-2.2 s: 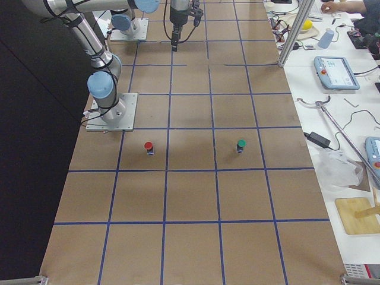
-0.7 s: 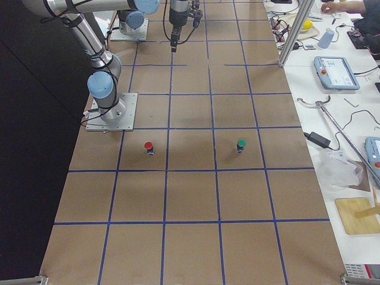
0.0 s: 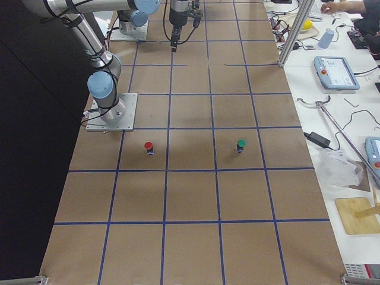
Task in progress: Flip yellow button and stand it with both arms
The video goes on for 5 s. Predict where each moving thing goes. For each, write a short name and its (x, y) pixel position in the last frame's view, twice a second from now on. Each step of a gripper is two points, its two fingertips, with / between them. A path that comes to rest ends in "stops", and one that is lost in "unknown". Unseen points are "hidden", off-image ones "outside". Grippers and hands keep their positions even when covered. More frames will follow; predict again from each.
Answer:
robot's left gripper: outside/(197, 2) (201, 2)/(195, 6) (200, 4)/(197, 6) (202, 1)/(199, 3) (203, 7)/(201, 7) (201, 10)/(201, 8) (199, 3)/outside outside stops
robot's right gripper: (177, 40)/(174, 52) (178, 41)/(174, 52) (178, 41)/(174, 52) (178, 41)/(174, 52) (178, 42)/(175, 53) (188, 44)/(185, 55) (201, 32)/(192, 45) (216, 19)/(202, 30) (216, 4)/(200, 14) (211, 3)/(195, 11) outside/(193, 5)

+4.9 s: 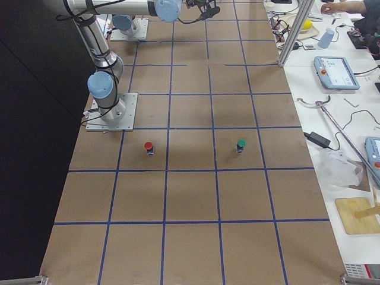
yellow push button: hidden hidden hidden hidden hidden hidden (197, 66) (199, 99) (200, 123) (201, 135) (200, 141)
robot's left gripper: outside outside outside (196, 0)/outside (195, 4)/outside (196, 12)/(197, 1) (202, 8)/(202, 8) outside outside stops
robot's right gripper: outside/(193, 5) outside/(192, 5) outside/(196, 3) outside/(197, 3) (206, 6)/(199, 10) (204, 30)/(198, 35) (202, 61)/(200, 68) (204, 95)/(205, 102) (201, 113)/(204, 119) (200, 126)/(204, 132) (199, 137)/(203, 144)

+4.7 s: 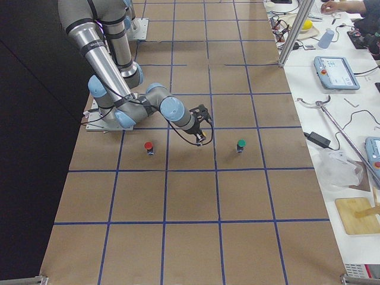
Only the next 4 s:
robot's right gripper: (200, 131)/(203, 138) (199, 138)/(202, 144) (197, 136)/(200, 143) (193, 135)/(200, 147) (192, 128)/(197, 145) (203, 98)/(205, 116) (200, 57)/(198, 71) (187, 42)/(185, 54) (186, 44)/(184, 56)

